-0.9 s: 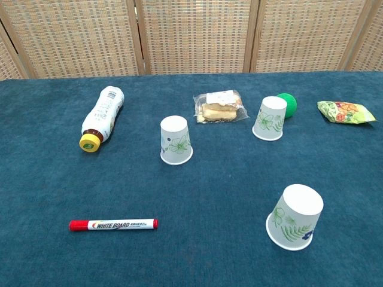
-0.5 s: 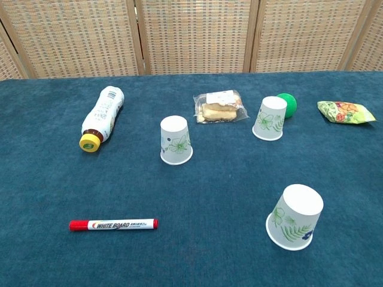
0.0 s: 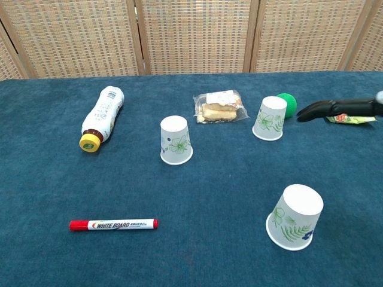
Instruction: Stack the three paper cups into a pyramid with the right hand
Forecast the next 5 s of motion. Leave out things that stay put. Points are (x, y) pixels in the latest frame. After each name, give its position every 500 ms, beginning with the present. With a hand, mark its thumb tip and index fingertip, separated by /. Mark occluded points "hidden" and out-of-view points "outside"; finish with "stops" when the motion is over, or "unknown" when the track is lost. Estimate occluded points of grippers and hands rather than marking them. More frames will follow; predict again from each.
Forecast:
white paper cup with fern and blue flower print: (294, 218) (294, 218) (286, 196) (269, 148) (243, 106) (232, 110) (239, 122) stops
white paper cup with green flower print: (176, 141) (176, 141) (176, 141) (176, 141) (176, 141) (176, 141) (176, 141) (176, 141) (176, 141) (175, 141) (210, 78)
silver robot hand with black fingers: (382, 176)/(298, 120) (320, 232)/(245, 171) (298, 205)/(260, 167) (270, 151)/(258, 128) (238, 106)/(230, 89) (224, 110)/(214, 91) (233, 114)/(204, 76) (207, 126)/(169, 82) (182, 149)/(150, 112) (169, 148)/(157, 124) (204, 82)/(197, 60)

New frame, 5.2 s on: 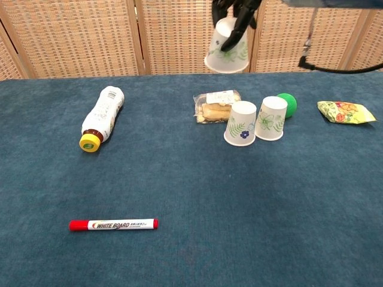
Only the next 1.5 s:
white paper cup with green flower print: (228, 47) (264, 72) (264, 83) (262, 90)
silver robot hand with black fingers: (222, 50)/(216, 27) (258, 73)/(250, 54) (260, 82)/(248, 59) (265, 79)/(238, 40)

